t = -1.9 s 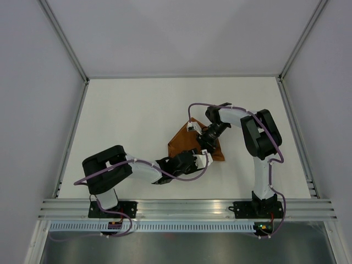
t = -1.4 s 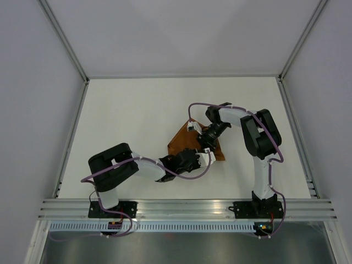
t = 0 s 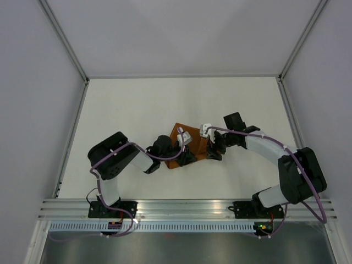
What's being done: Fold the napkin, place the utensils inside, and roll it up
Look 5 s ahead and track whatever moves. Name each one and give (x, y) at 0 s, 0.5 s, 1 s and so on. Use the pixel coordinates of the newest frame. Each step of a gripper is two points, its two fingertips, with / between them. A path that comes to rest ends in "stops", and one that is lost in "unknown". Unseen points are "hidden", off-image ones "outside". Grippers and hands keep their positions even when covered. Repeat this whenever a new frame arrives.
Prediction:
brown napkin: (189, 146) (191, 148) (191, 149) (188, 147) (187, 147) (192, 149) (197, 152) stops
robot's left gripper: (196, 158)/(197, 159) (198, 161)/(199, 162) (197, 160)/(198, 161) (183, 151)/(186, 154) (171, 137)/(177, 140) (186, 148)/(191, 154) (199, 162)/(201, 171) (201, 159)/(203, 168) (206, 165)/(206, 165) (206, 161)/(206, 161) (205, 161)/(205, 161)
robot's right gripper: (206, 157)/(207, 145) (201, 164)/(201, 152) (201, 162)/(201, 161) (193, 159)/(193, 158) (195, 159)/(195, 159) (204, 166)/(204, 165) (205, 167)/(205, 167) (205, 168)/(205, 167) (208, 167)/(208, 166) (209, 160)/(210, 153) (212, 143)/(217, 135)

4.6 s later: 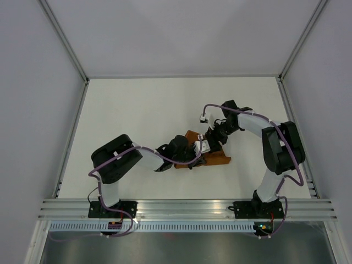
robot's left gripper: (206, 161)/(206, 161) (206, 161)/(206, 161) (205, 160)/(205, 160) (203, 161)/(203, 161) (200, 164)/(200, 164) (199, 163)/(200, 163) (187, 142)/(189, 143) (170, 114)/(173, 114) (175, 129)/(187, 135) (179, 147)/(191, 162) (192, 152)/(198, 168)
robot's right gripper: (209, 151)/(212, 143) (215, 143)/(220, 135) (216, 159)/(220, 146) (209, 173)/(210, 158) (204, 168)/(205, 158) (204, 165)/(204, 163) (206, 164)/(206, 162) (206, 163)/(206, 161) (206, 162)/(206, 160) stops

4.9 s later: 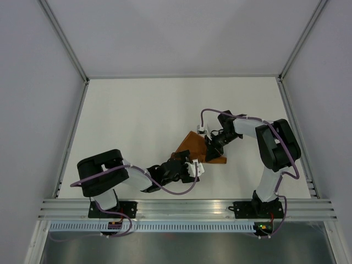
brown napkin: (197, 151) (198, 153) (199, 155) (199, 155) (200, 154) (202, 155) (201, 158) (200, 159) (199, 156) stops
robot's left gripper: (190, 153)/(196, 169) (197, 156)/(199, 167) (200, 161)/(201, 164) (201, 161)/(202, 163) (203, 161)/(203, 163) (204, 162)/(204, 164) (203, 166)/(204, 167) (202, 166)/(203, 167) (195, 156)/(198, 159) (183, 143)/(189, 150) (193, 151)/(199, 165)
robot's right gripper: (206, 160)/(206, 159) (207, 162)/(207, 161) (208, 163)/(208, 162) (210, 164)/(210, 159) (215, 155)/(217, 143) (211, 172)/(212, 158) (210, 170)/(211, 159) (209, 166)/(209, 163) (208, 162)/(208, 160) stops

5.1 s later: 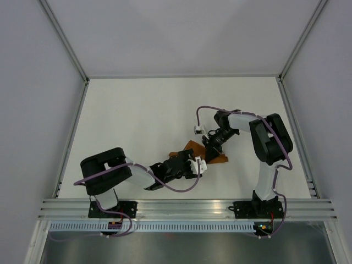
brown napkin: (197, 155) (200, 156) (203, 157) (204, 157) (205, 158) (206, 161) (205, 159) (203, 156) stops
robot's left gripper: (194, 151)/(199, 165) (199, 159)/(200, 163) (203, 159)/(203, 162) (203, 158)/(203, 160) (206, 162)/(206, 163) (206, 163)/(206, 164) (204, 160)/(206, 162) (193, 141)/(197, 146) (181, 138)/(190, 143) (180, 154)/(194, 156) (183, 155)/(197, 152)
robot's right gripper: (206, 161)/(206, 160) (207, 165)/(207, 164) (211, 164)/(211, 157) (216, 152)/(219, 141) (211, 168)/(212, 155) (210, 166)/(210, 156) (209, 163)/(209, 161) (207, 160)/(208, 158) (207, 158)/(207, 157) stops

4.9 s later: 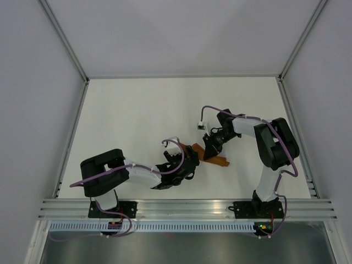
brown napkin: (203, 154) (203, 154) (203, 150) (202, 147) (201, 147) (202, 148) (204, 147) stops
robot's left gripper: (183, 155)/(196, 152) (184, 157)/(195, 151) (181, 154)/(190, 148) (181, 151)/(190, 145) (182, 147)/(193, 140) (186, 139)/(192, 136) (190, 133)/(190, 133) (190, 132)/(190, 132) (190, 132)/(190, 132) (190, 131)/(191, 131) (189, 129)/(191, 129)
robot's right gripper: (204, 159)/(205, 158) (204, 159)/(204, 158) (202, 157)/(205, 152) (205, 149)/(205, 148) (202, 148)/(202, 147) (201, 148)/(201, 148) (201, 145)/(206, 141) (208, 142)/(214, 135) (200, 154)/(205, 144) (195, 151)/(199, 141) (200, 151)/(204, 142)

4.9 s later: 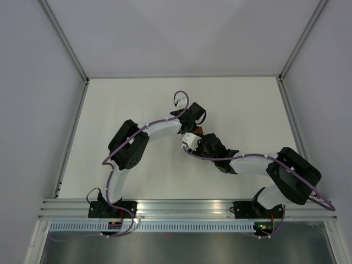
brown napkin: (202, 145) (203, 145) (204, 144) (202, 141) (201, 138) (201, 137) (202, 139) (202, 140) (195, 140) (188, 139) (183, 138)
robot's left gripper: (189, 129)/(190, 129) (190, 130)/(191, 130) (190, 133)/(194, 132) (186, 134)/(195, 130) (183, 132)/(194, 128) (182, 132)/(195, 127) (184, 129)/(192, 125) (190, 125)/(193, 123) (187, 122)/(189, 122) (184, 121)/(186, 121) (180, 121)/(182, 121)
robot's right gripper: (196, 148)/(200, 139) (204, 150)/(209, 140) (205, 152)/(207, 147) (208, 146)/(209, 145) (206, 143)/(206, 142) (206, 140)/(206, 140) (207, 143)/(207, 143) (207, 148)/(208, 147) (209, 146)/(213, 143) (213, 139)/(219, 133) (213, 134)/(220, 129)

